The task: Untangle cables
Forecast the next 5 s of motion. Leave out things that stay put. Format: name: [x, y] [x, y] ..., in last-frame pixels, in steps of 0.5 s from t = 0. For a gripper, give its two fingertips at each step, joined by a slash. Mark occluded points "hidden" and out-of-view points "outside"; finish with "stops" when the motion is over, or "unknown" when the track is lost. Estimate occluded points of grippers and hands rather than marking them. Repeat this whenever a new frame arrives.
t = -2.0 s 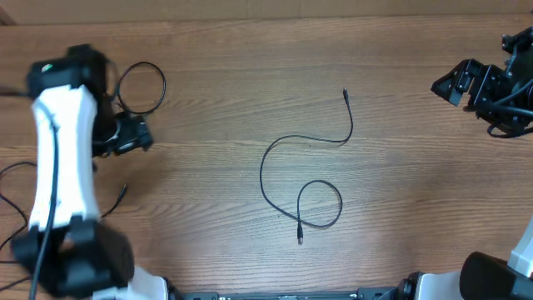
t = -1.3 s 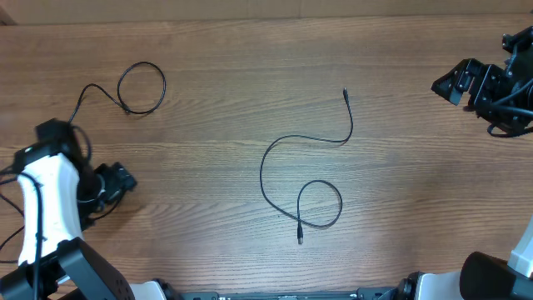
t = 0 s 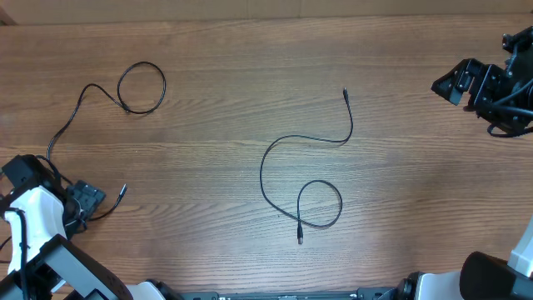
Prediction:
black cable with silver-tipped plug: [107, 130] [106, 128] [113, 103] [119, 90] [125, 83] [130, 78] stops
robot's left gripper: [69, 241]/[95, 204] [81, 212]/[82, 211] [82, 139]/[82, 139] [126, 63]/[126, 63] [146, 99]/[156, 85] [154, 105]/[174, 79] [124, 113]/[158, 88] [207, 109]/[246, 114] [258, 129]/[290, 142] [261, 137]/[286, 149] [258, 137]/[283, 150]

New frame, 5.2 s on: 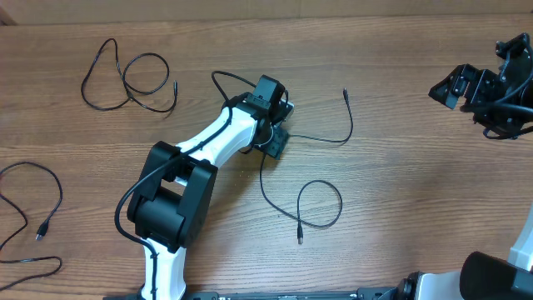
black cable with silver-tipped plug: [130, 78] [130, 78] [130, 78] [124, 84] [119, 91] [117, 95] stops
thin black USB cable: [308, 172] [305, 166] [198, 115] [74, 111] [74, 135] [69, 137] [74, 134] [88, 126] [99, 130] stops
robot's left gripper: [263, 140]/[281, 149] [264, 133]/[264, 134] [129, 13]/[129, 13] outside outside outside outside [48, 98]/[50, 95] [63, 120]/[93, 92] [52, 127]/[86, 99] [127, 121]/[172, 115]

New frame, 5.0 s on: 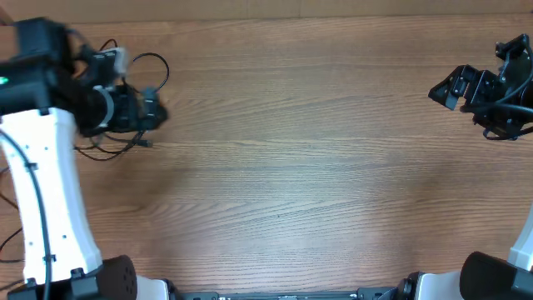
robot's left gripper: [127, 121]/[172, 115] [195, 117]/[237, 129] [195, 117]/[237, 129] [195, 117]/[237, 129] [195, 117]/[237, 129] [195, 117]/[237, 129] [195, 117]/[237, 129] [221, 124]/[262, 144] [235, 131]/[275, 157] [227, 118]/[270, 147] [215, 110]/[260, 140]
robot's right gripper: [432, 95]/[473, 117] [430, 101]/[471, 123] [422, 117]/[462, 139] stops

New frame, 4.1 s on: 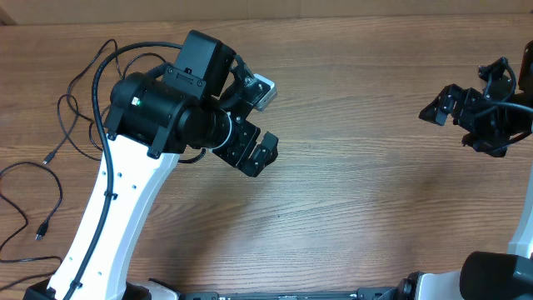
robot's left gripper: [235, 131]/[275, 157] [223, 118]/[266, 148] [214, 107]/[259, 137] [194, 150]/[237, 174] [179, 149]/[226, 175] [155, 154]/[207, 174] [148, 161]/[199, 176] [154, 175]/[197, 177] stops

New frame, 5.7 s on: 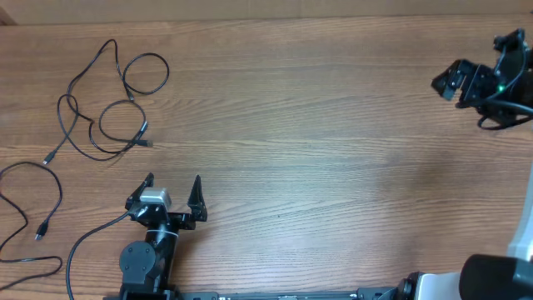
robot's right gripper: [435, 82]/[476, 100] [432, 80]/[476, 87] [412, 108]/[461, 103] [396, 141]/[446, 126] [388, 161]/[435, 145] [391, 164]/[436, 155] [378, 171]/[420, 163] stops

